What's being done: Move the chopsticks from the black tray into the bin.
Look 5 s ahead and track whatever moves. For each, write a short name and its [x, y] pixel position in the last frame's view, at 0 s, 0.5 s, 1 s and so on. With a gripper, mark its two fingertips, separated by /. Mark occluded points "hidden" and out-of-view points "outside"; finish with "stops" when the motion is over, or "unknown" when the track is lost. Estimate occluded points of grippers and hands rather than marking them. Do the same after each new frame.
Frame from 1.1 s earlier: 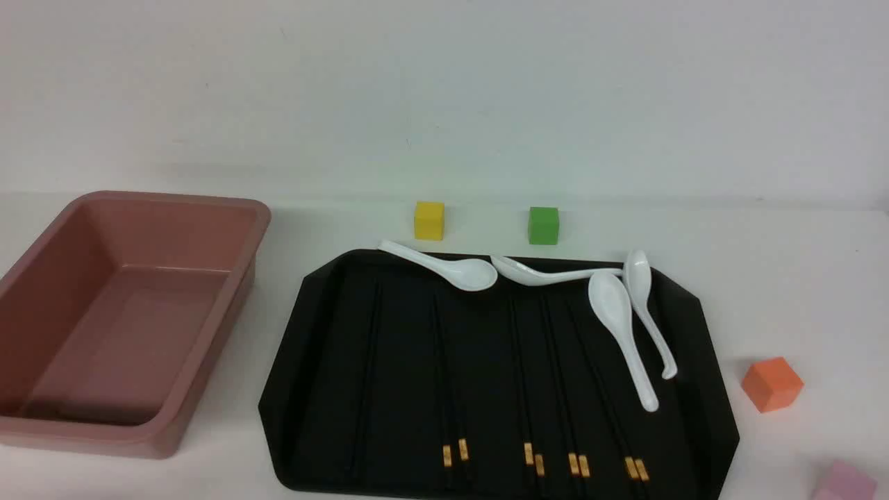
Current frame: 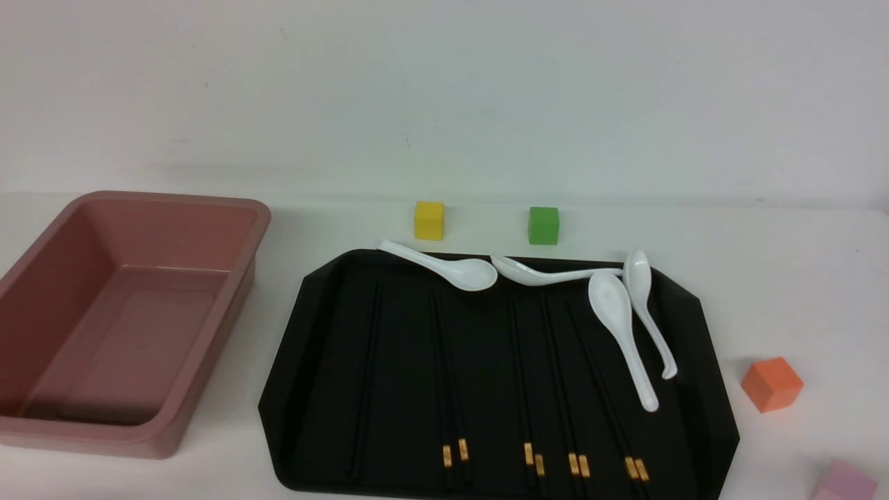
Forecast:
plain black chopstick pair: [367, 378] [367, 378] [367, 378] [367, 378] [367, 378] [367, 378] [367, 378] [357, 326] [319, 263] [120, 252] [126, 318]
robot's left gripper: outside outside outside outside [218, 457]/[218, 457] [335, 418]/[341, 418] [349, 419]/[381, 417] [362, 416]/[375, 415] [301, 286]/[312, 282] [104, 292]/[116, 288] [100, 321]/[131, 313]

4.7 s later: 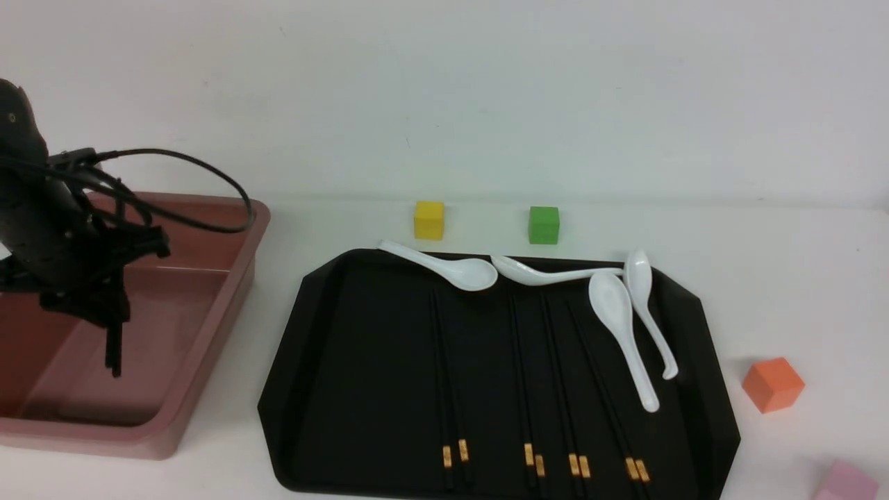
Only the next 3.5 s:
plain black chopstick pair: [117, 281] [135, 351] stops
robot's left gripper: [112, 319]/[128, 314] [72, 272]/[76, 271] [77, 367]/[77, 367] [96, 415]/[96, 415] [71, 435]/[71, 435] outside outside outside

